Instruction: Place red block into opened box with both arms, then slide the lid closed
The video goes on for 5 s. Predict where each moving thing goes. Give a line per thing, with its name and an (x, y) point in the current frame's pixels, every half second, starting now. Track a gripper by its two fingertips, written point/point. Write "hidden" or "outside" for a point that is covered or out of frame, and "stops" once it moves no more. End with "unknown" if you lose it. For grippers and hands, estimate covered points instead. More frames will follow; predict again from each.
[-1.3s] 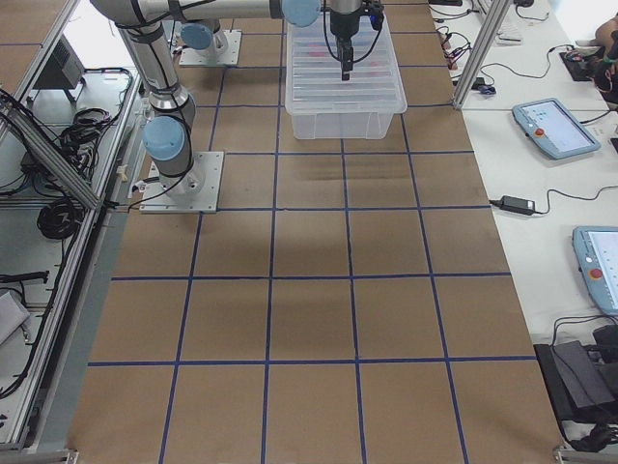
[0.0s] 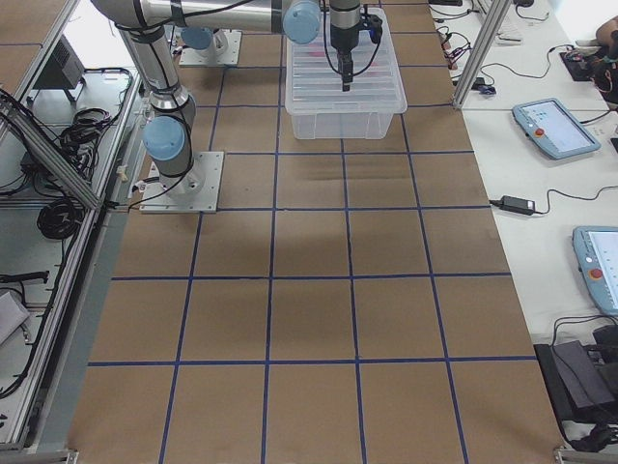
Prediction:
clear plastic box lid: (344, 58) (344, 59) (344, 60) (345, 62) (345, 76) (345, 83) (345, 88) (345, 93) stops
black robot gripper: (346, 91)/(346, 88) (348, 105)/(348, 102) (351, 118)/(351, 115) (353, 132)/(353, 129) (353, 148)/(353, 145) (356, 147)/(356, 144) (360, 138)/(360, 135) (363, 129)/(363, 126) (359, 113)/(359, 111) (354, 97)/(354, 94) (351, 88)/(351, 85)

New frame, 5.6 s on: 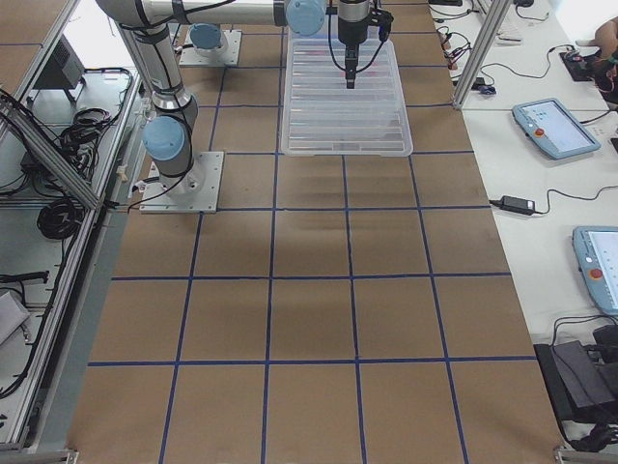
clear plastic box lid: (345, 94) (345, 94) (345, 94) (345, 94) (345, 94) (345, 93) (345, 92) (345, 91) (344, 80) (344, 59) (344, 59)
black robot gripper: (351, 89)/(351, 86) (351, 89)/(351, 86) (351, 89)/(351, 86) (351, 91)/(351, 88) (354, 108)/(354, 105) (354, 126)/(354, 124) (349, 146)/(349, 143) (344, 166)/(344, 163) (341, 161)/(341, 158) (341, 130)/(341, 127) (344, 104)/(344, 101)

